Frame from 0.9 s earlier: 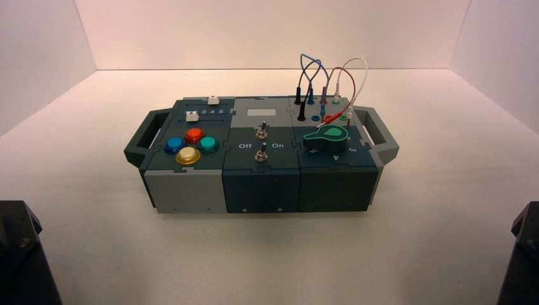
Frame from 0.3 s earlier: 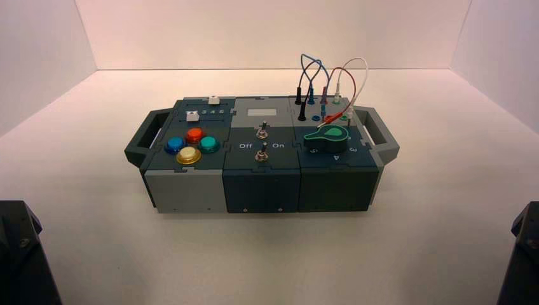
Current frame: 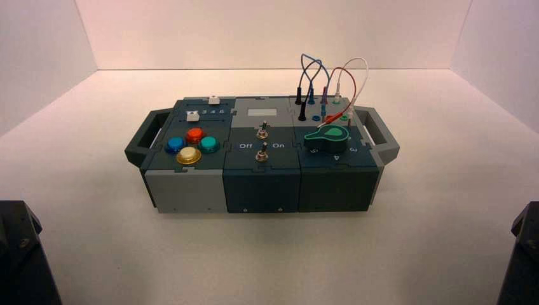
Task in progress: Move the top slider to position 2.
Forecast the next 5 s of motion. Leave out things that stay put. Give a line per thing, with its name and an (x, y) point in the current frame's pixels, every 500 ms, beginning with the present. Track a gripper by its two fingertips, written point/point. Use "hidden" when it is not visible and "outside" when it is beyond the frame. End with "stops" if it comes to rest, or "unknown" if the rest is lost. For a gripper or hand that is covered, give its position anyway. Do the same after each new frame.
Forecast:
robot's left gripper: outside outside outside (93, 5)/(93, 5) (104, 24)/(104, 24) (104, 30)/(105, 30) stops
robot's right gripper: outside outside outside (341, 4)/(341, 4) (291, 35)/(291, 35) (259, 60)/(259, 60) (236, 77)/(236, 77) (230, 88)/(230, 88) (227, 95)/(227, 95) (224, 95)/(225, 95) (222, 95)/(222, 95)

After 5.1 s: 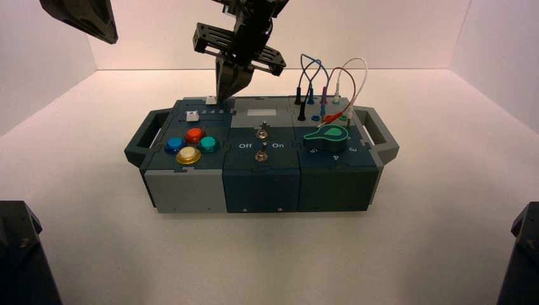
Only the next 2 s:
white slider knob: (211, 100) (208, 100) (204, 100) stops
robot's right gripper: (222, 95)/(222, 95) (218, 96)/(218, 96) (214, 97)/(214, 98) (210, 98)/(210, 98) (215, 101)/(215, 101)

